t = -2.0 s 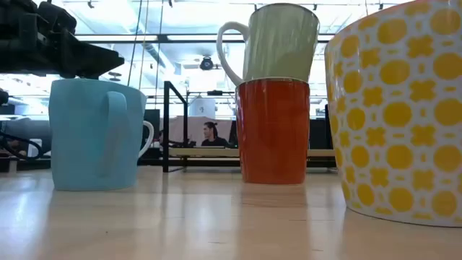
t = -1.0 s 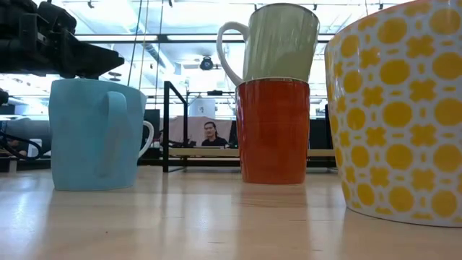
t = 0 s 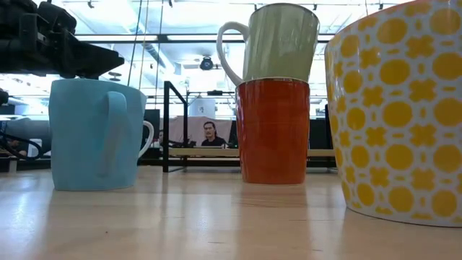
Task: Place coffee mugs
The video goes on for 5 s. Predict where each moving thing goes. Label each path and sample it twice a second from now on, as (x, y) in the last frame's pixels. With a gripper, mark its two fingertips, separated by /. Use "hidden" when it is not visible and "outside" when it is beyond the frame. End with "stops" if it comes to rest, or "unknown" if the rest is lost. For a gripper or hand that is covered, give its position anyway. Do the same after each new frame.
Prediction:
robot's right gripper: (362, 58)/(354, 66) (362, 52)/(354, 61) outside outside outside outside outside (243, 1)/(237, 16) (258, 30)/(250, 42) (257, 50)/(250, 58) (254, 53)/(253, 55)

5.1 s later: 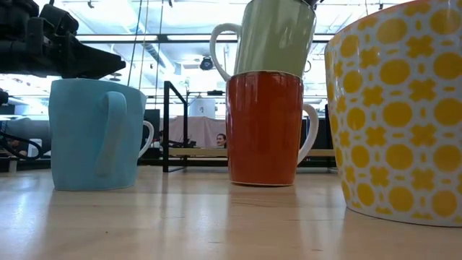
pale green mug: (271, 44) (263, 4) (282, 27) (306, 76) (313, 107) (315, 123) stops
robot's right gripper: (256, 51)/(254, 54) outside (283, 27)/(283, 28) (307, 71)/(308, 72) (307, 101)/(308, 102) (313, 114)/(313, 113) (314, 114)/(314, 114) stops

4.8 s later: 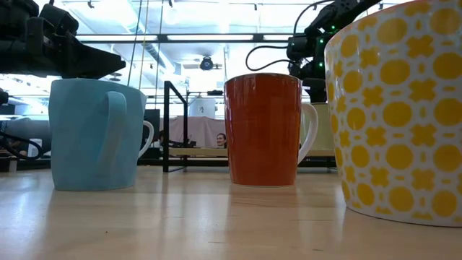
red mug: (266, 129) (266, 129) (266, 129) (266, 129) (266, 129) (266, 129) (265, 129) (265, 129) (264, 129) (281, 92) (302, 84)
robot's right gripper: (313, 114)/(315, 113) (319, 97)/(321, 96) (291, 55)/(293, 59) (260, 9)/(258, 18) outside/(245, 4) (245, 38)/(240, 50) (245, 56)/(241, 66) (245, 102)/(241, 108) (246, 113)/(245, 115) (264, 93)/(264, 95) (300, 79)/(301, 80)

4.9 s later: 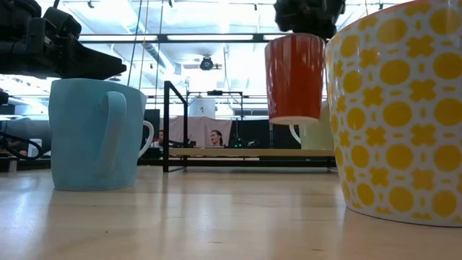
red mug: (297, 79) (319, 107) (322, 112) (325, 118) stops
robot's right gripper: (294, 75)/(295, 76) (321, 97)/(323, 97) (323, 102)/(325, 102) (328, 104)/(330, 103) (332, 104)/(334, 103) (328, 104)/(330, 103) (329, 104)/(331, 103) (331, 109)/(333, 108) (330, 111)/(335, 110) (330, 111)/(336, 110) (334, 100)/(339, 99)

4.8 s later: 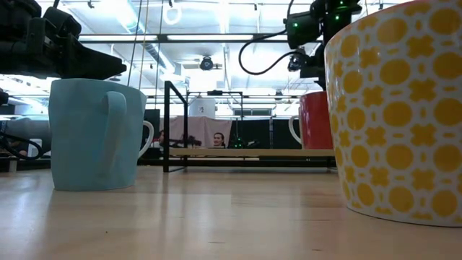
robot's left gripper: (126, 69)/(121, 64) (126, 69)/(121, 64) (126, 69)/(121, 64) (126, 69)/(121, 64) (126, 69)/(121, 63) (122, 24)/(119, 14) (136, 19)/(136, 10) (128, 61)/(130, 57) (115, 94)/(120, 92) (115, 108)/(121, 104) (111, 120)/(117, 118)
robot's right gripper: (333, 109)/(339, 108) (323, 85)/(328, 85) (315, 93)/(321, 94) (330, 104)/(336, 103) (331, 102)/(337, 101) (304, 76)/(308, 77) (266, 56)/(269, 59) (262, 52)/(265, 56) stops

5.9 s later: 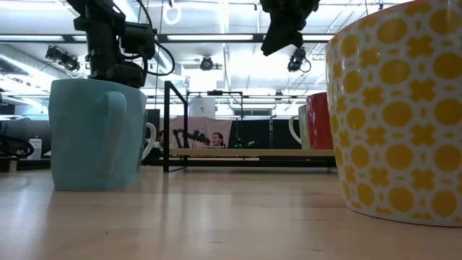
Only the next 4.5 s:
teal mug with white handle: (123, 139) (120, 135) (120, 84) (148, 25) (222, 0) (256, 55) (263, 99) (255, 115) (253, 122) (253, 123)
robot's left gripper: (113, 124)/(114, 124) (109, 122)/(110, 122) (111, 73)/(112, 72) (136, 18)/(138, 17) outside (241, 53)/(243, 51) (244, 96)/(246, 95) (234, 106)/(236, 105) (232, 111)/(236, 109) (238, 107)/(245, 104)
robot's right gripper: (262, 51)/(264, 55) (262, 51)/(264, 55) (262, 51)/(264, 55) (265, 52)/(267, 55) (277, 52)/(279, 54) (296, 34)/(298, 36) stops

